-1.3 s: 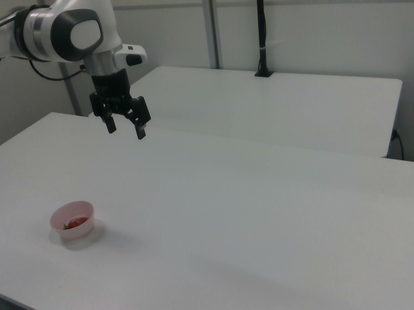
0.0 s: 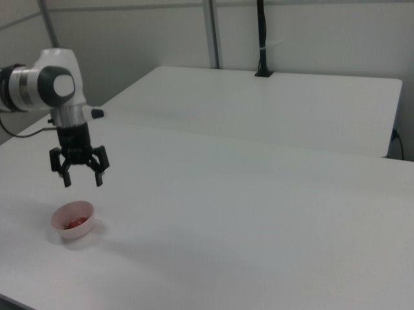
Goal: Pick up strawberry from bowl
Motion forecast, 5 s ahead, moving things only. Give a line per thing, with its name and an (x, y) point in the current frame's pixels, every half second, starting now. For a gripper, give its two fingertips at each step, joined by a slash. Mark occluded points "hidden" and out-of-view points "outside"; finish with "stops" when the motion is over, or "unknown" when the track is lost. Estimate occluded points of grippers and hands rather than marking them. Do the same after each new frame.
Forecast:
red strawberry: (76, 224) (76, 224) (76, 225) (76, 226) (76, 227) (75, 229) (73, 230) (70, 230) (71, 229) (76, 227) (78, 225)
pink bowl: (72, 220) (72, 220) (71, 222) (69, 225) (67, 227) (67, 227) (67, 227) (67, 227) (69, 226) (71, 224) (72, 223)
gripper: (100, 185)/(71, 186) (93, 209)/(67, 211) (90, 217)/(66, 219) (91, 216)/(66, 219) (90, 201)/(65, 204) (80, 214)/(55, 218) (80, 227)/(56, 230) (80, 235)/(59, 238) (77, 237)/(66, 238) (77, 209)/(67, 210) (90, 191)/(76, 192)

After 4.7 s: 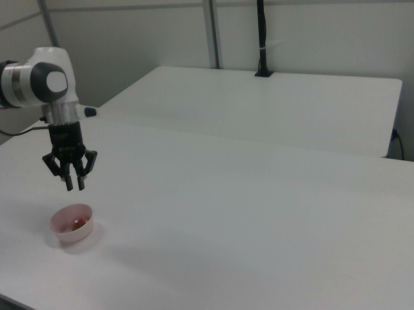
red strawberry: (78, 225) (78, 225) (78, 225) (78, 226) (78, 227) (78, 228) (76, 214) (94, 207) (149, 213) (159, 219) (168, 225)
gripper: (83, 189)/(73, 190) (84, 203)/(66, 204) (82, 215)/(63, 217) (89, 220)/(62, 224) (90, 227)/(69, 232) (89, 234)/(76, 237) (89, 231)/(76, 234) (85, 200)/(72, 202) (158, 220)/(145, 222) (182, 241)/(168, 242) (190, 175)/(165, 174)

